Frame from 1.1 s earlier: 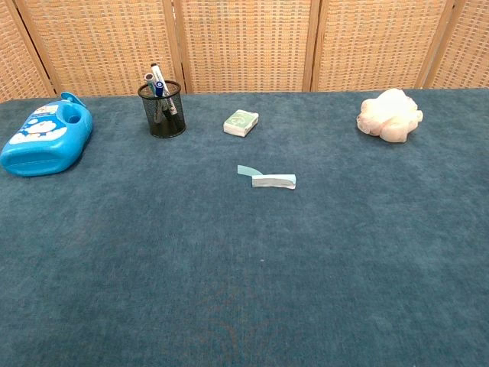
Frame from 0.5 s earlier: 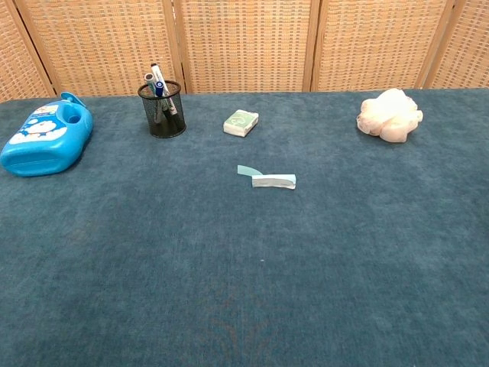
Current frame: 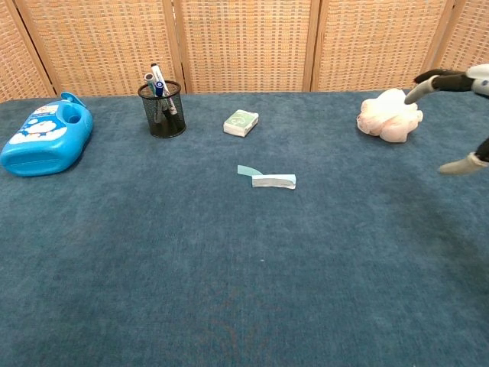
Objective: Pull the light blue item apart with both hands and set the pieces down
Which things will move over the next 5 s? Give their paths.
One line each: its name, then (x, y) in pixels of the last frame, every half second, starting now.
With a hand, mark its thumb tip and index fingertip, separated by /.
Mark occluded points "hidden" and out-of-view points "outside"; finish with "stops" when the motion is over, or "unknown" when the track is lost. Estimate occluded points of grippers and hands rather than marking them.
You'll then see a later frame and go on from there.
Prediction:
light blue sticky note pad: (274, 181) (274, 181) (274, 181) (274, 181) (274, 181) (272, 180) (269, 151) (258, 138) (245, 139) (241, 145) (239, 147)
thin light blue paper strip: (261, 175) (261, 175) (261, 175) (261, 175) (261, 175) (264, 174) (257, 147) (243, 134) (230, 135) (227, 140) (224, 143)
left robot hand: outside outside outside outside outside outside outside outside (104, 135)/(134, 93) (165, 135)/(184, 113) (185, 139)/(197, 121)
right robot hand: (440, 170)/(407, 102) (338, 177)/(322, 137) (301, 178)/(293, 151) (283, 182)/(280, 164) (282, 183)/(280, 171) (281, 178)/(280, 172) (280, 148)/(278, 143) (270, 134)/(267, 128) (258, 135)/(254, 129) (254, 141)/(250, 135) (251, 144)/(247, 137)

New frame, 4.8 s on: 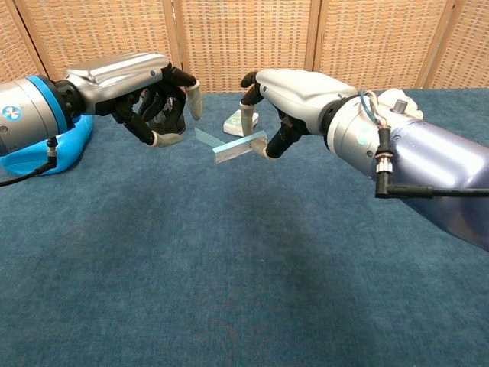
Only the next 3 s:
light blue sticky note pad: (240, 147) (237, 148) (238, 148) (248, 140) (266, 150) (272, 168) (287, 191)
thin light blue paper strip: (225, 142) (223, 143) (224, 144) (220, 141) (135, 142) (95, 171) (104, 183)
left robot hand: (181, 138)/(196, 118) (190, 139)/(197, 126) (196, 141)/(196, 136) (185, 143)/(185, 138) (118, 141)/(116, 137) (48, 132)/(61, 98) (25, 51)/(0, 4)
right robot hand: (252, 143)/(248, 137) (250, 145)/(246, 138) (251, 144)/(247, 137) (261, 137)/(257, 131) (278, 146)/(274, 140) (286, 155)/(279, 134) (313, 137)/(290, 53)

